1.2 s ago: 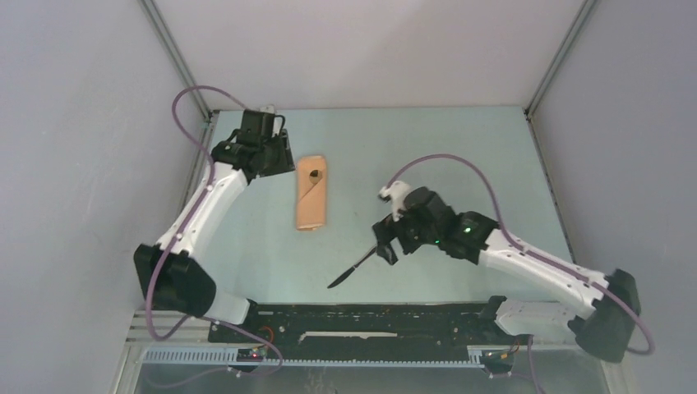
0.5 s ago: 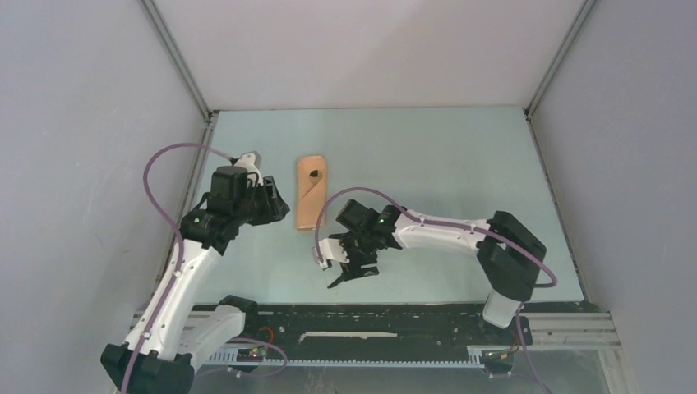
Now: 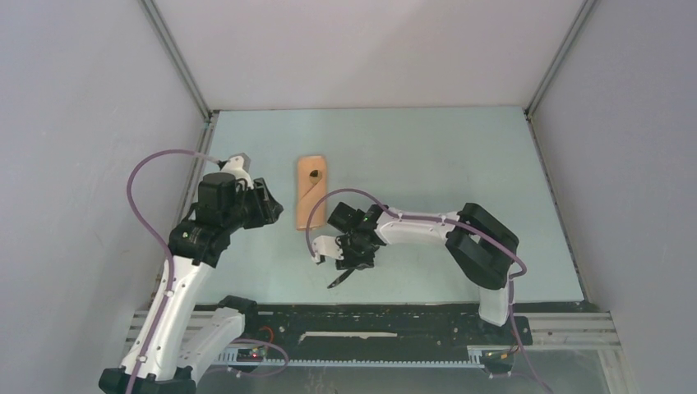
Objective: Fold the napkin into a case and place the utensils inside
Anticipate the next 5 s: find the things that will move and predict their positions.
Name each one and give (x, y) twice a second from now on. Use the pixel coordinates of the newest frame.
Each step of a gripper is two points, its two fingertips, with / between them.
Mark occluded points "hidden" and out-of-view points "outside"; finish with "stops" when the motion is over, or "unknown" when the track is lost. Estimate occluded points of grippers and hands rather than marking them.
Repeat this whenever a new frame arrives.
metal table knife: (356, 264) (358, 265) (359, 265) (360, 266) (360, 266) (360, 266) (362, 265) (361, 260) (358, 248) (352, 234) (335, 214)
robot's left gripper: (265, 209)/(280, 206) (269, 210)/(284, 207) (300, 234)/(311, 227) (338, 264)/(351, 254) (366, 278)/(381, 265) (364, 280)/(373, 269) (365, 274)/(369, 270) (367, 265)/(367, 265) (361, 256)/(361, 256) (357, 243)/(357, 243) (342, 223)/(342, 223)
robot's right gripper: (360, 269)/(358, 259) (358, 270)/(358, 270) (369, 270)/(369, 270) (371, 267)/(383, 266) (419, 247)/(430, 248) stops

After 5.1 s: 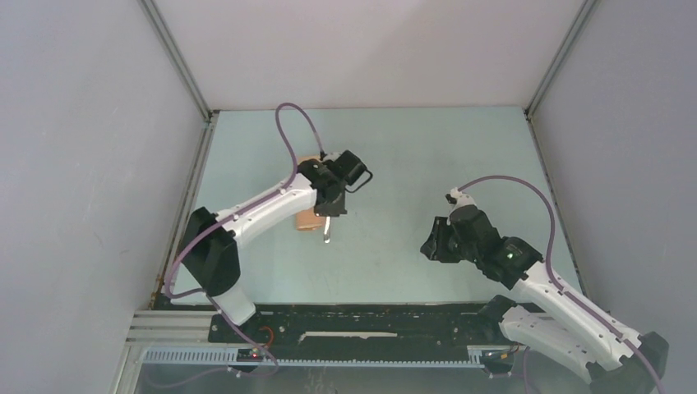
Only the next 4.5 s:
metal table knife: (330, 208) (308, 173) (302, 158) (305, 162) (306, 172) (305, 185) (306, 190) (306, 194) stops
robot's left gripper: (329, 213)/(329, 213) (299, 176)/(299, 176) (301, 160)/(301, 160) (306, 166)/(306, 166) (306, 178)/(306, 178) (304, 190)/(304, 190) (308, 195)/(308, 195) (307, 196)/(309, 196) (295, 185)/(304, 184) (241, 116)/(270, 114)
robot's right gripper: (423, 249)/(431, 249) (420, 250)/(429, 251) (420, 251)/(428, 251) (422, 236)/(445, 239) (428, 229)/(453, 232) (428, 230)/(454, 233) (428, 231)/(455, 233) (429, 231)/(455, 234) (430, 230)/(457, 233) (479, 179)/(513, 181)

